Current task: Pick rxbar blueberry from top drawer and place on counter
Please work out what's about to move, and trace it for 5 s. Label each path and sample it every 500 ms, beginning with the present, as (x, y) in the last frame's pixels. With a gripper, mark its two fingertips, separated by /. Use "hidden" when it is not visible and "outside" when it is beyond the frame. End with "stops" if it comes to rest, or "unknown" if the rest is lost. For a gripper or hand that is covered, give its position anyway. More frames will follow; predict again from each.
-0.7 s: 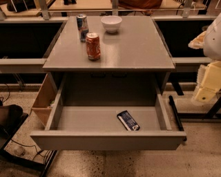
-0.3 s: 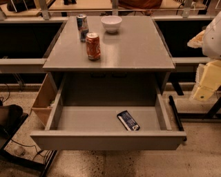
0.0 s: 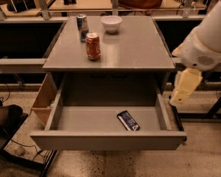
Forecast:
robot gripper with yellow fingers: (174, 104)/(173, 54) (147, 112)/(150, 82) (129, 117)/(137, 97) (119, 119)/(131, 103) (117, 119)/(130, 105) (116, 124)/(131, 109) (117, 124)/(133, 111) (119, 124)/(135, 113) (121, 128)/(137, 117) (123, 131)/(137, 119) (126, 127)/(135, 118)

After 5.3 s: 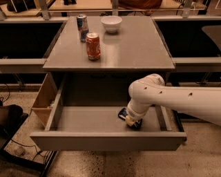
dark blue rxbar blueberry snack bar: (130, 119) (136, 111) (142, 104) (148, 91) (158, 76) (162, 57) (159, 37) (147, 28) (135, 20) (136, 22) (135, 26)
robot gripper with yellow fingers: (129, 124)/(134, 118) (136, 116)/(140, 111) (142, 108)/(145, 103) (149, 96)/(152, 90) (161, 80)/(162, 75) (166, 57)/(166, 53) (164, 37)/(163, 33) (151, 27)/(151, 24) (136, 21)/(138, 18) (137, 23)/(139, 19) (135, 24)/(141, 18)

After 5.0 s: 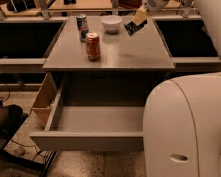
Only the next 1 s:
dark blue rxbar blueberry snack bar: (135, 26) (132, 57) (127, 63)
robot gripper with yellow fingers: (135, 24)/(141, 18) (130, 29)/(145, 14) (128, 32)/(148, 12)

